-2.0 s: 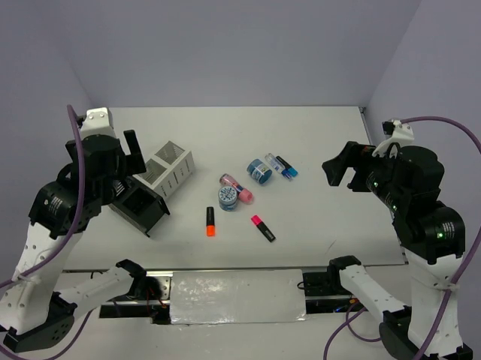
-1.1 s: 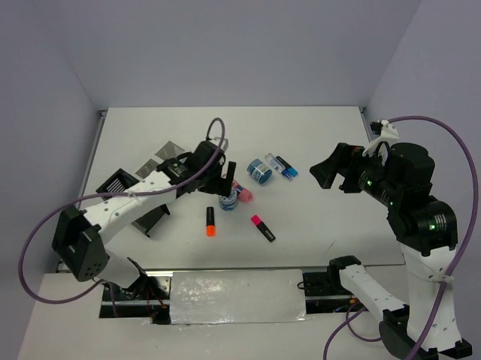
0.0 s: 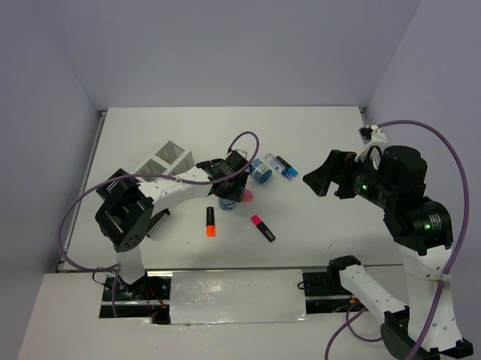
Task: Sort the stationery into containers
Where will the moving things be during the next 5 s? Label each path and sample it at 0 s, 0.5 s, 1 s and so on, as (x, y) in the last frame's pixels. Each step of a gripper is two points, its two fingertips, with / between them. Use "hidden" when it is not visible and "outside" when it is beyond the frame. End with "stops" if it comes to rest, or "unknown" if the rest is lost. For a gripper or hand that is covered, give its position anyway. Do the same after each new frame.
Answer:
blue round jar: (228, 198) (207, 173) (182, 143) (171, 143) (169, 150) (170, 155) (171, 159) (171, 159) hidden hidden (171, 159)
blue round jar: (259, 171) (259, 171) (259, 171) (259, 171) (259, 171) (259, 171) (259, 171) (259, 171) (259, 171) (259, 170) (249, 144)
robot's left gripper: (218, 192)/(236, 197) (210, 163)/(230, 167) (163, 127)/(184, 124) (157, 140)/(177, 138) (155, 144)/(175, 142) (159, 151)/(178, 149) (156, 148)/(181, 145) (159, 135)/(185, 131) (162, 161)/(187, 159) (162, 160)/(187, 158) (186, 144)/(205, 139)
robot's right gripper: (304, 175)/(329, 175) (304, 174)/(328, 173) (301, 173)/(324, 172) (300, 175)/(323, 174) (298, 174)/(321, 173) (292, 180)/(314, 181) (281, 187)/(302, 186) (259, 173)/(280, 165) (253, 177)/(270, 168) (254, 177)/(267, 169) (247, 151)/(262, 143)

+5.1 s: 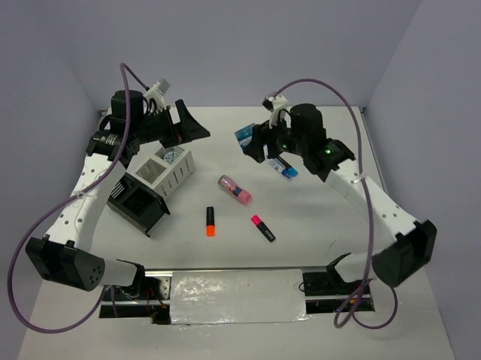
blue round jar: (247, 138) (237, 151) (236, 156) (235, 152) (232, 146) (180, 132) (167, 146) (170, 149) (170, 149) (170, 149) hidden
robot's left gripper: (192, 139)/(209, 133) (222, 135)/(230, 129) (229, 146)/(239, 139) (232, 148)/(239, 143) (232, 144)/(239, 138) (165, 128)/(185, 123) (153, 136)/(173, 132) (157, 146)/(176, 142) (151, 145)/(176, 139) (173, 138)/(200, 140) (176, 150)/(201, 155)
robot's right gripper: (244, 150)/(258, 141) (236, 164)/(247, 153) (236, 169)/(246, 158) (235, 165)/(245, 153) (232, 161)/(247, 145) (252, 156)/(271, 145) (255, 166)/(273, 154) (255, 169)/(273, 157) (254, 173)/(271, 161) (245, 196)/(263, 187) (236, 195)/(252, 184)

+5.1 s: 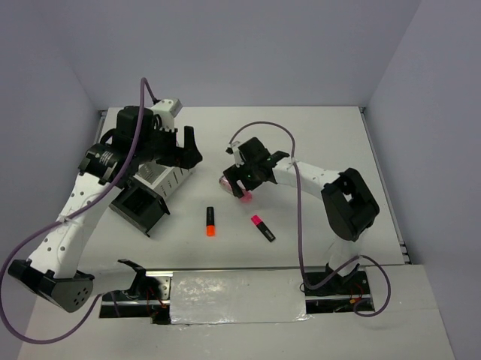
clear tube with pink cap: (236, 189) (235, 190) (230, 181) (230, 180) (238, 189) (236, 190) (236, 187) (238, 174) (230, 149) (223, 137) (226, 131)
robot's left gripper: (177, 151)/(202, 157) (177, 160)/(201, 166) (181, 151)/(204, 162) (190, 141)/(208, 165) (224, 165)/(221, 189) (226, 174)/(221, 196) (228, 179)/(225, 192) (228, 169)/(229, 181) (222, 146)/(226, 156) (215, 138)/(219, 146) (216, 134)/(218, 142)
robot's right gripper: (235, 195)/(251, 183) (238, 198)/(245, 191) (227, 182)/(235, 175) (235, 200)/(240, 192) (243, 202)/(247, 193) (243, 203)/(246, 193) (241, 201)/(244, 191) (236, 183)/(245, 166) (243, 134)/(246, 126) (242, 122)/(245, 121) (231, 123)/(234, 123)

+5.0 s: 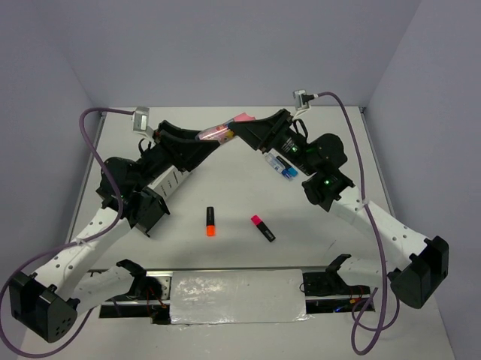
clear tube with pink cap: (226, 131) (219, 134) (187, 152) (159, 153) (154, 166) (150, 175) hidden hidden hidden hidden hidden
robot's left gripper: (216, 134)/(218, 142) (202, 120)/(217, 123) (99, 153)/(131, 138) (93, 162)/(126, 149) (92, 165)/(127, 156) (103, 169)/(137, 162) (148, 177)/(177, 175) (161, 185)/(188, 183) (165, 188)/(191, 185) (169, 186)/(195, 184) (174, 188)/(199, 186)
robot's right gripper: (230, 122)/(233, 122) (227, 120)/(231, 119) (174, 149)/(184, 147) (148, 144)/(159, 140) (144, 159)/(154, 153) (148, 160)/(168, 148) (265, 135)/(286, 133) (264, 170)/(275, 169) (260, 220)/(273, 216) (263, 235)/(275, 229) (262, 233)/(268, 230)

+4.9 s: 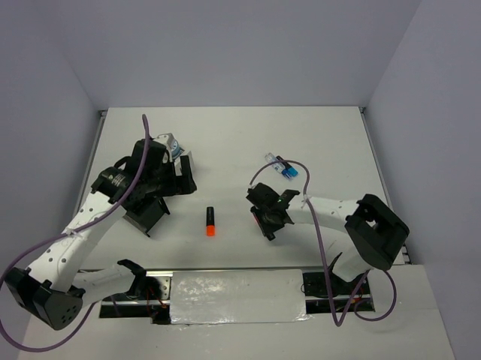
pink-capped highlighter: (263, 227) (239, 199) (231, 184) (225, 182) (216, 178) hidden hidden hidden (125, 189) (125, 189) hidden
orange-capped highlighter: (210, 221) (210, 221) (210, 221) (210, 221) (210, 221) (210, 221) (210, 221) (210, 221) (210, 221) (212, 221) (211, 205)
robot's left gripper: (170, 189)/(195, 187) (197, 172)/(216, 165) (213, 171)/(229, 163) (224, 167)/(228, 165) (206, 159)/(211, 158) (100, 153)/(106, 149) (94, 161)/(100, 157) (92, 176)/(115, 158) (106, 165)/(131, 149) (116, 181)/(143, 168) (159, 171)/(179, 161)
robot's right gripper: (265, 233)/(270, 230) (238, 208)/(243, 205) (230, 193)/(235, 190) (225, 189)/(231, 186) (222, 186)/(244, 177) (246, 185)/(266, 177) (247, 193)/(266, 184) (245, 194)/(265, 185) (207, 219)/(231, 211) (213, 228)/(220, 225) (219, 225)/(225, 223)

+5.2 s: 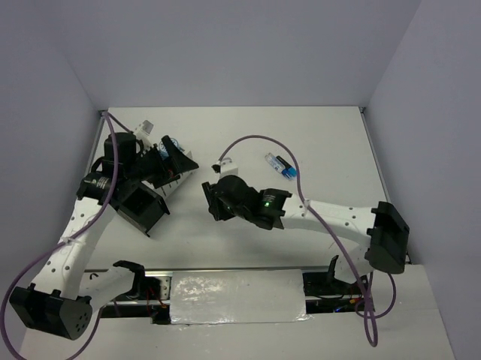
orange-capped highlighter: (210, 198) (207, 189) (203, 183) (181, 164) hidden hidden hidden hidden hidden hidden hidden
robot's left gripper: (180, 176)/(197, 165) (194, 174)/(209, 163) (204, 170)/(209, 166) (170, 146)/(172, 145) (96, 162)/(99, 161) (94, 177)/(104, 170) (92, 173)/(117, 157) (122, 179)/(148, 169) (130, 183)/(156, 175) (134, 185)/(159, 177) (136, 185)/(161, 178)
robot's right gripper: (211, 209)/(218, 206) (209, 197)/(215, 195) (203, 190)/(209, 187) (217, 168)/(240, 164) (239, 179)/(262, 174) (245, 179)/(267, 174) (267, 168)/(289, 168) (290, 149)/(301, 149) (288, 161)/(298, 160) (285, 169)/(295, 168) (288, 171)/(294, 170)

